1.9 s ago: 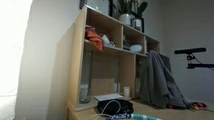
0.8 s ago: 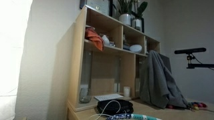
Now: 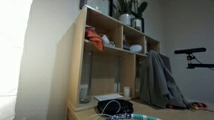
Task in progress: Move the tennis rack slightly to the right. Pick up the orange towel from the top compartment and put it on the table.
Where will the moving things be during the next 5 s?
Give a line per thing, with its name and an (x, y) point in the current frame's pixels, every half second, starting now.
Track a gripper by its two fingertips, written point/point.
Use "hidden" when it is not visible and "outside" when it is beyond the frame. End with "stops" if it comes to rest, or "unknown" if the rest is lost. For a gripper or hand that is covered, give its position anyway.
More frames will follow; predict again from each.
gripper: outside (211, 60)/outside (202, 74)/(205, 81) (188, 82)/(187, 88) (188, 82)/(187, 88) (188, 82)/(187, 88) (188, 82)/(187, 88) (188, 83)/(187, 89) (182, 86)/(179, 91) (191, 95)/(188, 100) (195, 99)/(198, 107)

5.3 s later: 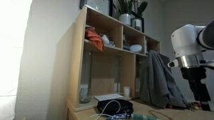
gripper: (198, 101)/(205, 109) (199, 101)/(209, 111) (199, 101)/(209, 111) (194, 105)/(205, 115) (186, 110)/outside (182, 113)/outside (178, 115)/outside (177, 115)/outside (177, 116)/outside outside outside

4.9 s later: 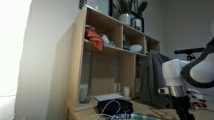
teal and white tennis racket: (140, 119) (142, 118) (143, 118) (155, 118) (163, 117) (166, 116) stops
gripper: outside outside outside outside outside outside (182, 119)/outside (182, 119)/outside (182, 119)/outside (179, 115)/outside (179, 113)/(184, 119)

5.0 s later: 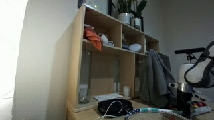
white cable: (111, 112) (111, 112) (111, 111) (111, 111) (111, 111) (116, 110) (120, 109) stops
gripper: (179, 113)/(184, 119) (182, 112)/(187, 119) (183, 114)/(186, 118) (183, 115)/(185, 117) (183, 114)/(185, 116) (183, 112)/(184, 114) (183, 110)/(184, 113) (183, 109)/(185, 114) (183, 109)/(185, 114) (182, 108)/(185, 113) (182, 104)/(184, 110)

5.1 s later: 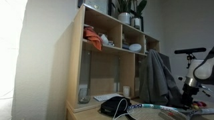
gripper: (183, 103)/(185, 109) (185, 102)/(187, 108) (185, 102)/(187, 108) (188, 108)/(192, 115) (194, 110)/outside (188, 95)/(196, 105) (185, 95)/(200, 109) (180, 90)/(198, 104) (180, 92)/(202, 108) stops

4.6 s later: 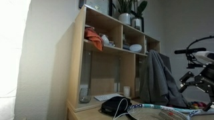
gripper: (181, 92)/(203, 109) (181, 92)/(203, 109) (181, 92)/(203, 109) (181, 93)/(204, 111) (181, 97)/(208, 118) (176, 94)/(205, 118) (172, 90)/(200, 113) (170, 87)/(197, 109) (170, 87)/(197, 109) (170, 87)/(197, 109) (168, 83)/(193, 100)

